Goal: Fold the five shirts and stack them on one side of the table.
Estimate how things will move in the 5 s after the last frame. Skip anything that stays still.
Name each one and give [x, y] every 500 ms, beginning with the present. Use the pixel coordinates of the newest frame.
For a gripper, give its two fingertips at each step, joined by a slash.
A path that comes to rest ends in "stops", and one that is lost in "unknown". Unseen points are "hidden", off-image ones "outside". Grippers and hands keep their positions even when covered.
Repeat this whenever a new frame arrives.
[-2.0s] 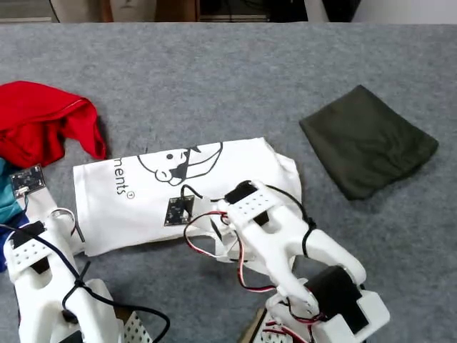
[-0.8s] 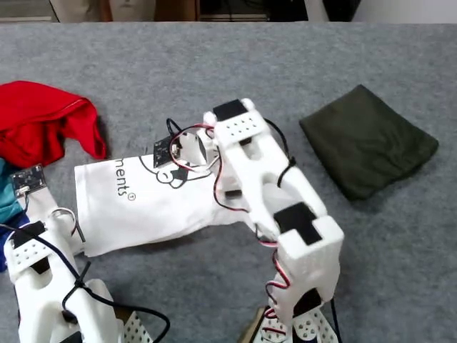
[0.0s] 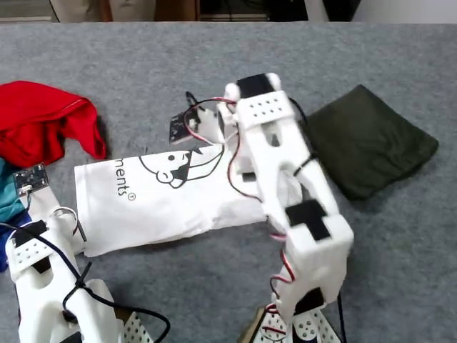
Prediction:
left gripper: [68, 246]/[76, 243] [68, 246]/[76, 243] [69, 247]/[78, 244] [69, 247]/[78, 244] [69, 247]/[78, 244] [69, 247]/[78, 244] [69, 247]/[78, 244] [69, 247]/[78, 244] [69, 247]/[78, 244] [69, 245]/[79, 242] [70, 239]/[86, 232]
right gripper: [245, 182]/[250, 176] [258, 236]/[265, 230] [250, 214]/[256, 209] [251, 192]/[257, 186] [263, 196]/[269, 190] [259, 190]/[266, 185] [256, 167]/[262, 161] [264, 169]/[271, 164] [287, 179]/[295, 173] [293, 179]/[303, 173] [293, 180]/[303, 175]

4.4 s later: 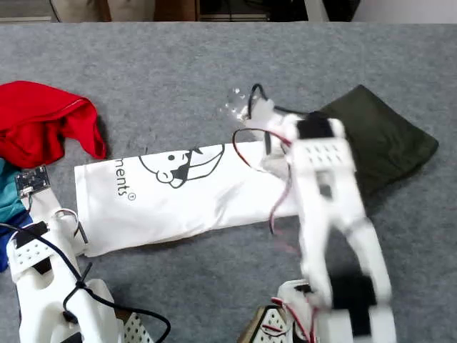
white printed shirt: [186, 193] [186, 193] [186, 193] [186, 193] [181, 194] [174, 195] [193, 191] [217, 191] stops
left gripper: [69, 247]/[78, 244] [70, 240]/[84, 234] [71, 233]/[91, 224] [71, 227]/[98, 214] [73, 224]/[90, 216] [74, 210]/[80, 207] [129, 172]/[136, 170] [216, 174]/[224, 174] [254, 184]/[261, 184] [250, 170]/[281, 171] [113, 127]/[145, 121]
right gripper: [293, 179]/[303, 173] [293, 180]/[303, 175] [293, 181]/[303, 177] [293, 183]/[302, 179] [292, 182]/[301, 178] [299, 175]/[308, 171] [350, 159]/[359, 157] [387, 170]/[395, 171] [390, 169]/[398, 170] [387, 169]/[396, 170] [322, 146]/[331, 142]

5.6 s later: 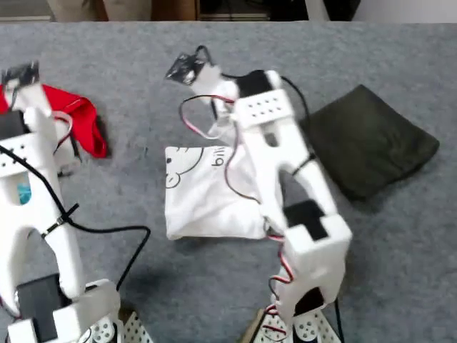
left gripper: [54, 179]/[71, 174] [80, 214]/[91, 210] [82, 217]/[92, 213] [82, 217]/[92, 213] [81, 212]/[92, 208] [102, 195]/[116, 193] [166, 175]/[180, 177] [164, 173]/[175, 173] [160, 157]/[173, 158] [116, 182]/[128, 181] [97, 206]/[108, 203]
right gripper: [239, 147]/[246, 142] [216, 169]/[224, 165] [216, 185]/[226, 186] [243, 208]/[251, 207] [264, 212]/[272, 209] [282, 188]/[290, 185] [277, 161]/[284, 158] [274, 148]/[281, 145] [281, 146]/[290, 143] [295, 184]/[304, 181] [295, 218]/[312, 210]

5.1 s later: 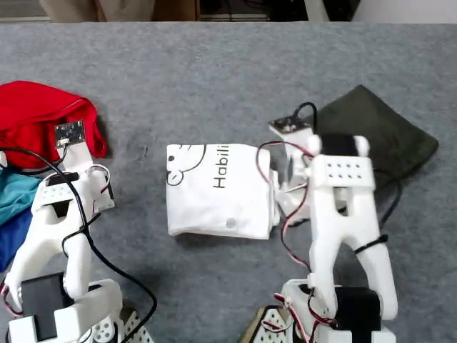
white printed shirt: [221, 190] [221, 190] [221, 190] [222, 189] [245, 172] [304, 132] [346, 129] [365, 140] [368, 141] stops
right gripper: [294, 225]/[314, 216] [247, 212]/[297, 200] [233, 206]/[278, 198] [229, 204]/[263, 200] [254, 187]/[278, 187] [312, 145]/[334, 147] [359, 140]/[379, 145] [380, 152]/[398, 159] [394, 148]/[413, 158] [395, 141]/[416, 153] [391, 145]/[409, 154]

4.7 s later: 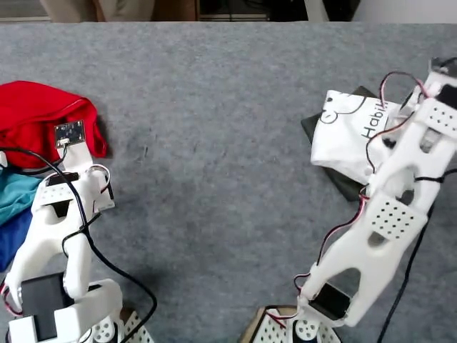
left gripper: [96, 210]/[106, 207] [96, 210]/[106, 207] [96, 210]/[106, 207] [96, 210]/[106, 207] [96, 210]/[106, 207] [96, 210]/[106, 207] [96, 210]/[106, 207] [96, 210]/[106, 207] [44, 207]/[61, 198] [0, 236]/[9, 220] [0, 213]/[6, 205]
right gripper: [386, 143]/[407, 153] [394, 146]/[410, 154] [411, 139]/[424, 146] [402, 147]/[413, 152] [415, 139]/[426, 145] [411, 148]/[422, 153] [417, 137]/[427, 142] [414, 123]/[424, 128] [404, 107]/[414, 112] [351, 114]/[361, 117] [339, 110]/[349, 112]

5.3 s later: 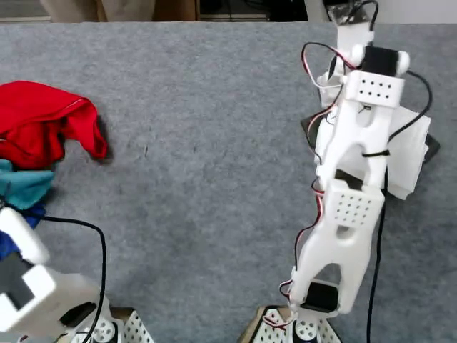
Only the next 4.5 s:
teal shirt: [21, 185] [57, 150] [92, 155] [114, 166] [135, 178] [143, 182] [144, 181] [149, 174] [157, 161] [152, 164]
left gripper: [0, 200]/[5, 196] [63, 148]/[71, 145] [151, 161]/[161, 162] [137, 162]/[162, 156] [108, 161]/[149, 146] [91, 191]/[128, 177] [90, 204]/[107, 197] [74, 191]/[84, 187] [44, 177]/[54, 171] [41, 171]/[64, 148]
right gripper: [331, 107]/[341, 109] [383, 129]/[393, 133] [384, 178]/[396, 183] [337, 189]/[351, 189] [282, 195]/[299, 188] [236, 206]/[256, 193] [219, 205]/[233, 196] [233, 179]/[241, 175] [257, 144]/[265, 140] [271, 149]/[278, 146]

